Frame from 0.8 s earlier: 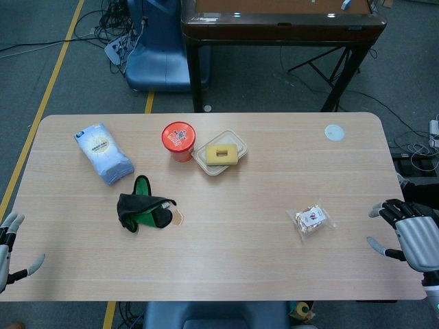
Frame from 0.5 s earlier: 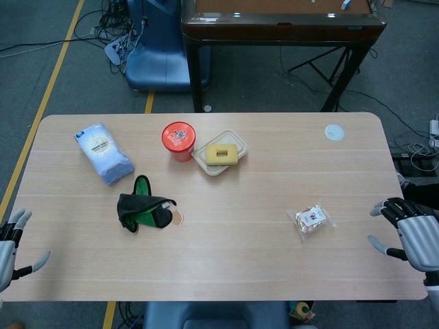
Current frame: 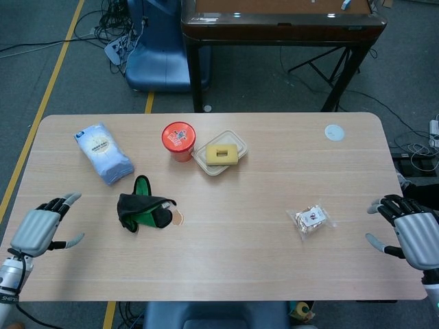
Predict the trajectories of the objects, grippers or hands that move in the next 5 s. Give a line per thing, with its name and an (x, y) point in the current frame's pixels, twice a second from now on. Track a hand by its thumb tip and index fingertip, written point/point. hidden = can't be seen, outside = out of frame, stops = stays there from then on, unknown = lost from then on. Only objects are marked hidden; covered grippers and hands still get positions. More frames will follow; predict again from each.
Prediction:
black and green cloth: (143, 208) (143, 208) (143, 208) (143, 210) (141, 214) (141, 215) (156, 214) (165, 217) (164, 219) (176, 227) (173, 224)
left robot hand: (84, 234)/(80, 194) (114, 224)/(119, 189) (130, 222)/(140, 190) (136, 223)/(142, 198) (140, 222)/(139, 207) (145, 217)/(143, 208) (164, 214)/(161, 206) (174, 217)/(172, 209) (171, 222)/(170, 214) (186, 229)/(184, 220) (183, 221)/(181, 213)
right robot hand: (366, 234)/(368, 212) (369, 234)/(372, 212) (371, 234)/(374, 212) (373, 234)/(376, 211) (374, 234)/(376, 211) (374, 234)/(377, 212) (377, 235)/(380, 213) (379, 236)/(383, 214) (379, 236)/(383, 214) (383, 237)/(388, 215) (385, 237)/(390, 215)

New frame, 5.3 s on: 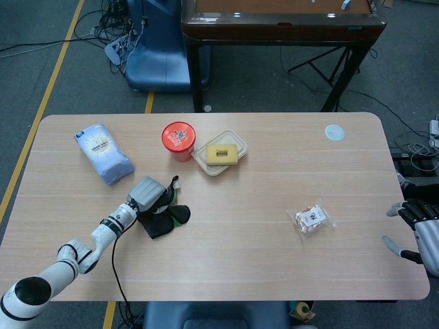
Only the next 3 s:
black and green cloth: (161, 212) (179, 229) (182, 234) (162, 218) (143, 215) (123, 212) (125, 212)
left robot hand: (167, 206)/(165, 199) (192, 230)/(190, 221) (193, 236)/(193, 227) (172, 216)/(170, 208) (141, 213)/(139, 205) (125, 209)/(123, 199) (127, 212)/(130, 179)

